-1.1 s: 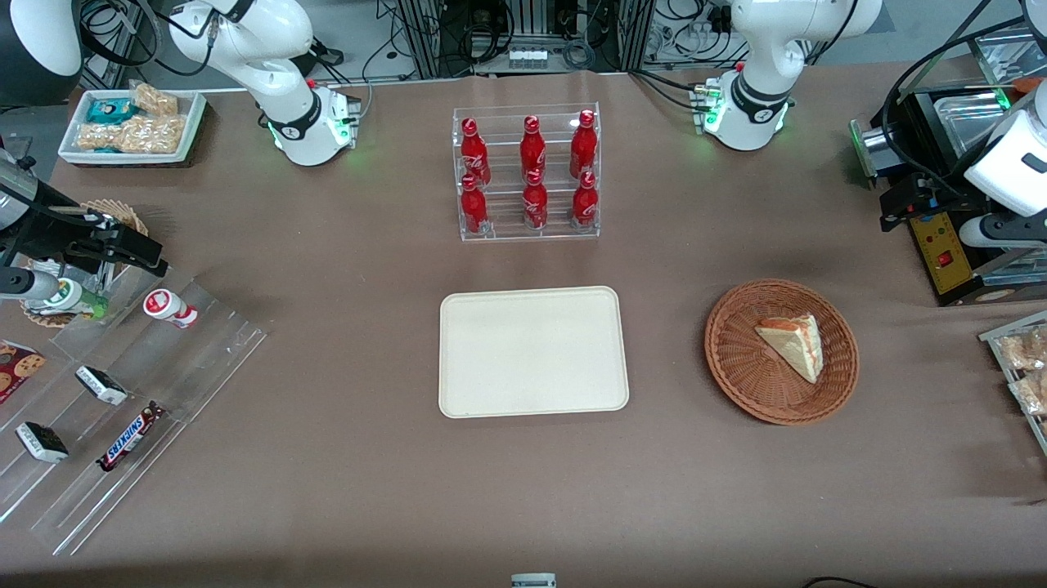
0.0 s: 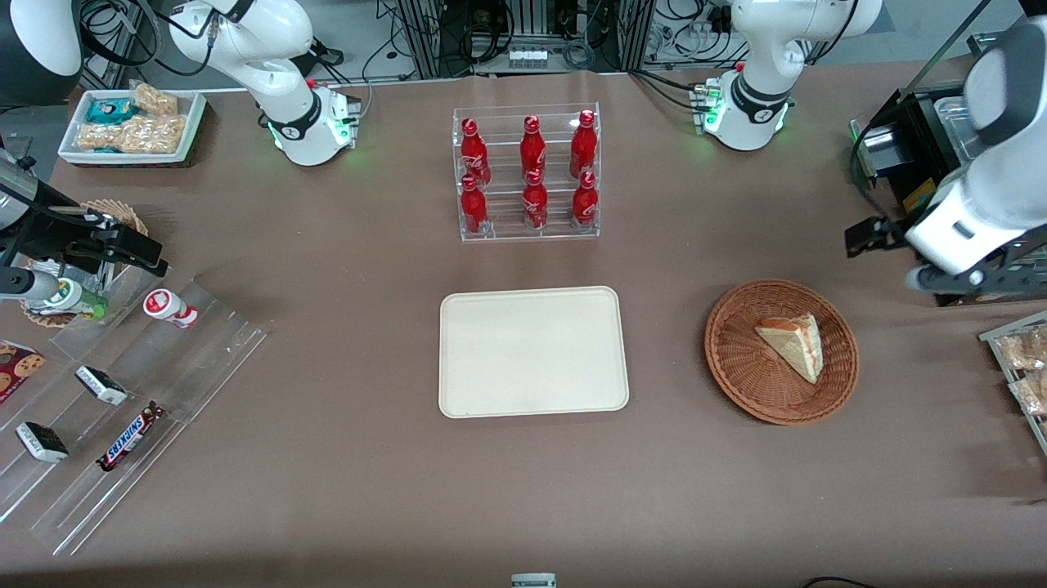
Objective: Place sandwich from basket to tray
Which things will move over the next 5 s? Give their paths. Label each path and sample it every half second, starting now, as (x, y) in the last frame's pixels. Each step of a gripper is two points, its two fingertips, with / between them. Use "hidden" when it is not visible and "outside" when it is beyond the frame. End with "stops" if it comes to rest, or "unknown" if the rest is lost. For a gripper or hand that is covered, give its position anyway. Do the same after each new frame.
triangular sandwich: (793, 345) (793, 345) (793, 345) (783, 346) (754, 351) (716, 357) (601, 369) (537, 355) stops
gripper: (851, 253)/(913, 254) (801, 297)/(852, 295) (789, 325)/(824, 301) (785, 343)/(816, 319) (791, 332)/(802, 324) (714, 344)/(722, 340) (588, 347)/(595, 346) (534, 331)/(541, 332) (520, 338)/(551, 338) (555, 312)/(609, 307) (673, 329)/(729, 318)

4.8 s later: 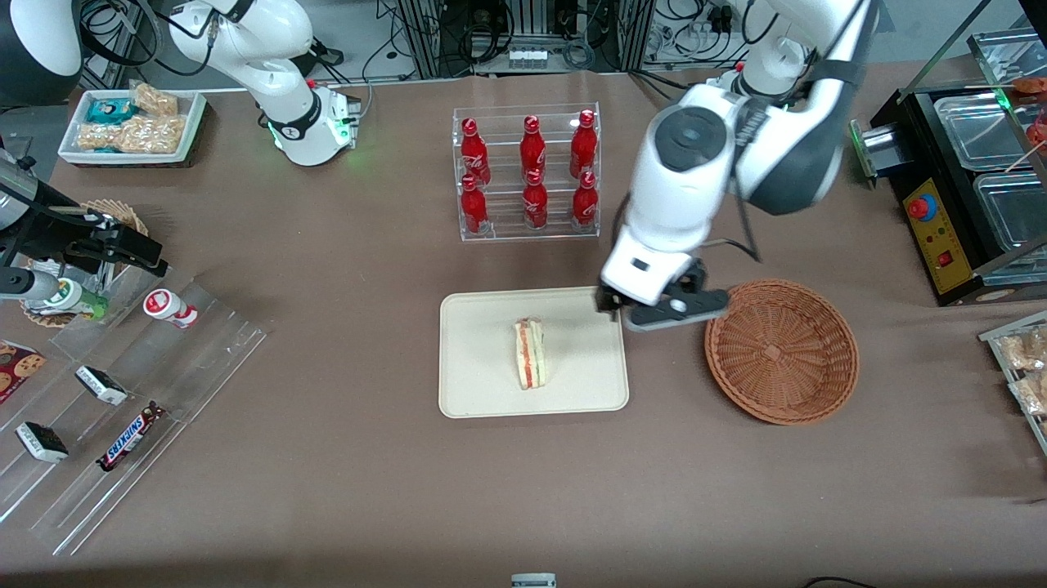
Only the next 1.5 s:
gripper: (614, 317)/(670, 306) (746, 324)/(804, 314) (849, 285)/(914, 279) (884, 226)/(952, 228)

